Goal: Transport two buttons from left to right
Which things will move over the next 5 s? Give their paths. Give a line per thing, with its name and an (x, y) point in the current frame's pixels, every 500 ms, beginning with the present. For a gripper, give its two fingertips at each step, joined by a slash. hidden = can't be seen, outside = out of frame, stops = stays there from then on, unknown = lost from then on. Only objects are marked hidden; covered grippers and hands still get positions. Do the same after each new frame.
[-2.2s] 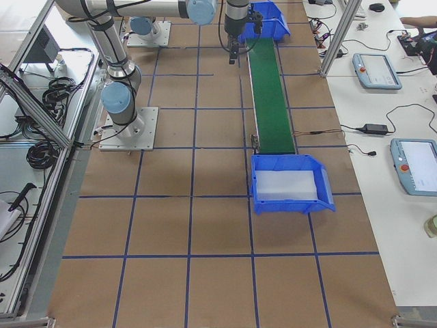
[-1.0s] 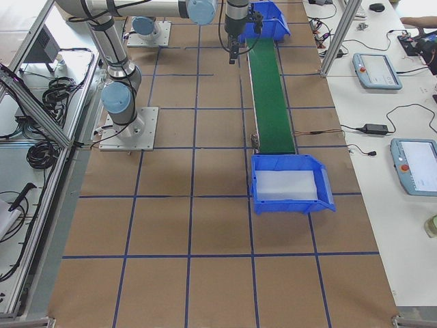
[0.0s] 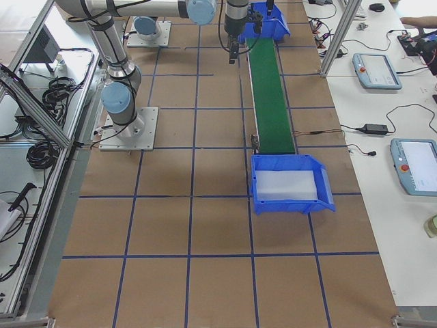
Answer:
robot's left gripper: (267, 7)/(268, 14) (265, 11)/(266, 18) (263, 16)/(264, 23) (261, 20)/(262, 26) (261, 22)/(262, 27) (263, 18)/(263, 22) (262, 4)/(262, 7) outside (259, 5)/(260, 9) (264, 27)/(265, 31) (264, 32)/(265, 37)

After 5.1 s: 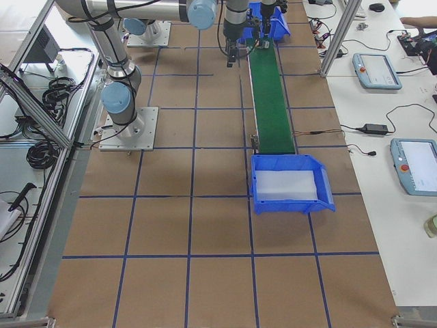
yellow push button: (262, 44) (262, 51) (263, 53) (263, 55) (263, 56) (264, 58) (264, 59) (264, 61) (264, 62) stops
robot's left gripper: (264, 32)/(265, 37) (264, 13)/(267, 22) outside/(265, 5) (265, 1)/(264, 9) (268, 5)/(262, 12) (272, 9)/(263, 15) (275, 12)/(264, 17) (276, 14)/(265, 19) (278, 12)/(268, 18) (280, 14)/(270, 19) (281, 16)/(270, 21)
robot's right gripper: (228, 52)/(229, 66) (228, 52)/(230, 67) (229, 52)/(231, 67) (229, 52)/(231, 67) (229, 53)/(230, 67) (228, 53)/(229, 68) (228, 54)/(229, 68) (229, 54)/(231, 68) (241, 56)/(243, 70) (249, 63)/(252, 77) (253, 63)/(256, 76)

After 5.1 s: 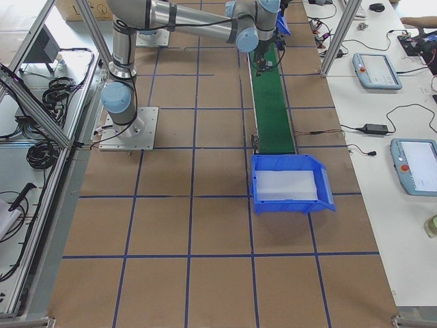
yellow push button: (265, 66) (265, 67) (265, 68) (265, 70) (267, 74) (271, 79) (274, 85) (275, 102) (272, 134) (269, 158) (267, 174)
robot's left gripper: (280, 16)/(270, 21) (280, 18)/(269, 23) (279, 19)/(269, 24) (279, 21)/(269, 26) (279, 22)/(269, 26) (279, 23)/(270, 27) (277, 24)/(272, 26) (277, 22)/(273, 24) (277, 15)/(272, 18) (274, 16)/(269, 18) (273, 20)/(267, 23)
robot's right gripper: (254, 62)/(257, 75) (263, 61)/(263, 74) (266, 61)/(265, 74) (268, 62)/(268, 74) (269, 64)/(269, 76) (271, 68)/(271, 76) (277, 74)/(278, 79) (283, 96)/(286, 102) (280, 127)/(285, 134) (271, 154)/(274, 163) (273, 167)/(276, 176)

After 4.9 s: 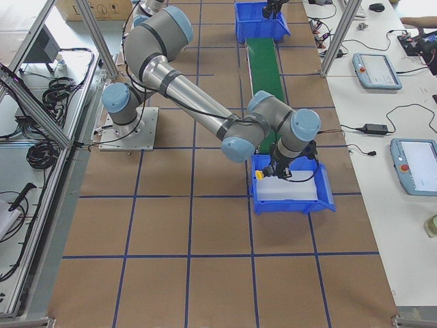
yellow push button: (266, 173) (269, 177) (271, 182) (274, 186) stops
robot's right gripper: (272, 165)/(276, 174) (276, 174)/(280, 182) (278, 176)/(281, 185) (279, 179)/(283, 188) (280, 180)/(283, 189) (279, 181)/(283, 189) (279, 181)/(283, 189) (279, 181)/(282, 190) (278, 181)/(282, 190) (278, 180)/(283, 190) (283, 175)/(288, 186)

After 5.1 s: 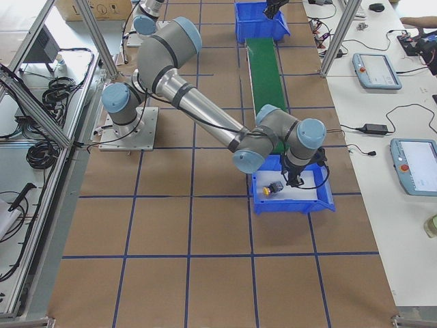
robot's left gripper: (270, 22)/(269, 22) (270, 20)/(269, 21) (272, 20)/(266, 23) (272, 21)/(266, 24) (271, 22)/(267, 24) (270, 22)/(269, 22) (270, 17)/(270, 17) (267, 3)/(266, 4) outside (265, 10)/(264, 10) (263, 27)/(262, 28)
robot's right gripper: (284, 174)/(289, 184) (293, 143)/(300, 152) (296, 94)/(301, 103) (279, 72)/(282, 81) (267, 66)/(268, 75) (266, 65)/(267, 74) (265, 66)/(266, 75) (265, 67)/(266, 76) (265, 68)/(266, 76) stops

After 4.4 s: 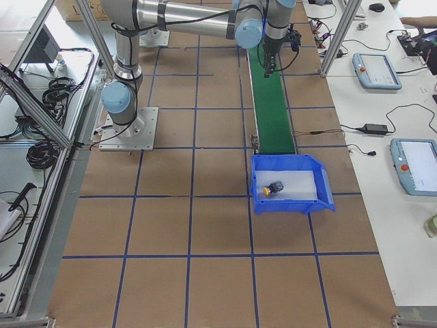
robot's left gripper: (265, 6)/(265, 6) (263, 23)/(262, 23) (263, 38)/(263, 38) (264, 39)/(262, 43) (267, 22)/(262, 31) (262, 1)/(256, 10) outside outside outside outside outside
robot's right gripper: (265, 68)/(266, 77) (263, 70)/(264, 78) (263, 70)/(264, 79) (263, 70)/(264, 79) (263, 71)/(264, 79) (262, 71)/(264, 80) (262, 70)/(265, 79) (261, 66)/(267, 78) (259, 63)/(267, 77) (260, 61)/(268, 75) (259, 57)/(269, 70)

